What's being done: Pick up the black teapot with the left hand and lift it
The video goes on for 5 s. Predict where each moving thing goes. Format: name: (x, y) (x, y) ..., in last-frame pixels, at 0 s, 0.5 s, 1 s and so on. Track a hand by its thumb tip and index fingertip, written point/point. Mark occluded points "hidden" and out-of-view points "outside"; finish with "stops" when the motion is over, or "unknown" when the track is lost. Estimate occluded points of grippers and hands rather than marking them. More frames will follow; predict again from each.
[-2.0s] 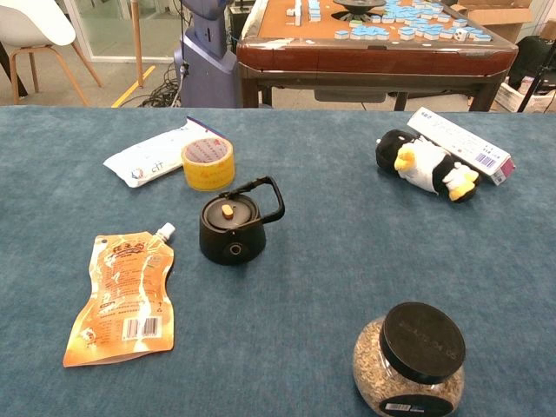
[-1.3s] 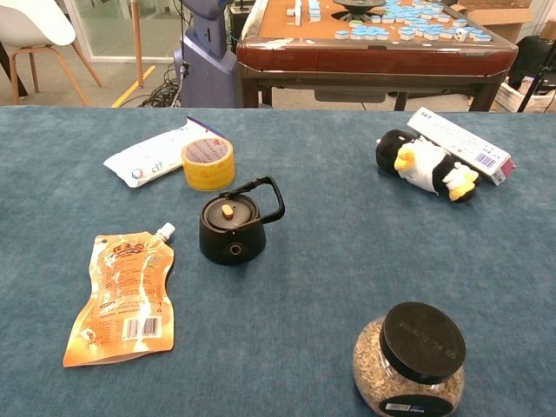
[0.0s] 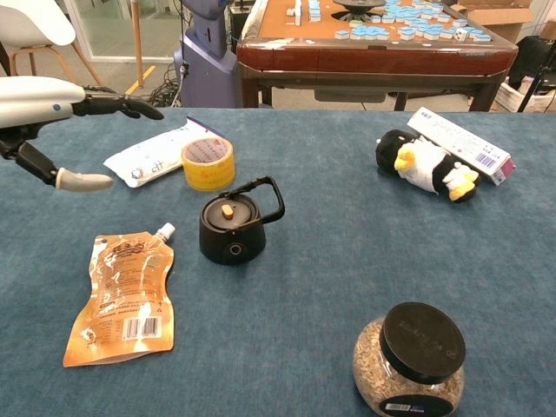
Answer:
black teapot: (235, 225) (235, 225) (235, 225) (235, 225) (235, 225) (226, 226) (199, 226) (174, 223) (156, 224) stops
orange spout pouch: (124, 299) (124, 299) (124, 299) (124, 299) (124, 299) (124, 299) (122, 301) (115, 305) (109, 307) stops
left robot hand: (112, 182)/(162, 117) (174, 176)/(219, 123) (231, 179)/(264, 141) (279, 192)/(303, 162) (285, 214)/(302, 187) (268, 228)/(278, 206) (235, 222)/(244, 200) (193, 207)/(205, 182) (155, 211)/(170, 183) (131, 199)/(141, 180) (118, 182)/(112, 178)

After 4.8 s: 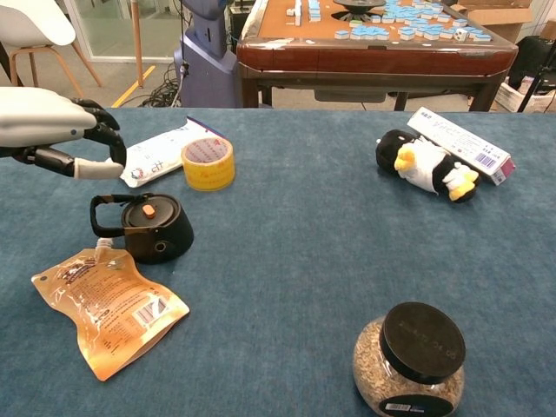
black teapot: (153, 227) (153, 227) (168, 235) (168, 236) (168, 236) (168, 236) (167, 237) (166, 240) (166, 243) (165, 245) (163, 246)
left robot hand: (122, 170)/(121, 167) (110, 201)/(99, 195) (125, 218)/(113, 209) (120, 213)/(109, 207) (130, 224)/(127, 214) (142, 243)/(138, 230) (151, 257)/(144, 243) (158, 266)/(146, 247) (165, 275)/(149, 251) (169, 285)/(154, 255) (175, 285)/(157, 255)

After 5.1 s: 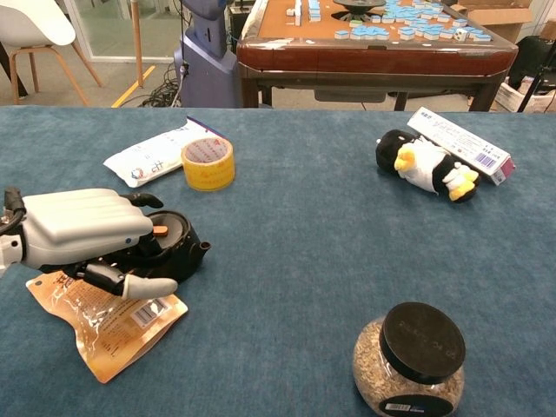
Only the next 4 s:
black teapot: (162, 247) (166, 246) (163, 244) (120, 221) (87, 200) (68, 185) (50, 181) (60, 187) (65, 191)
left robot hand: (176, 285)/(157, 255) (193, 259)/(172, 239) (191, 220)/(157, 207) (158, 160)/(120, 157) (123, 142)/(90, 139) (101, 142)/(74, 136) (95, 148)/(70, 142) stops

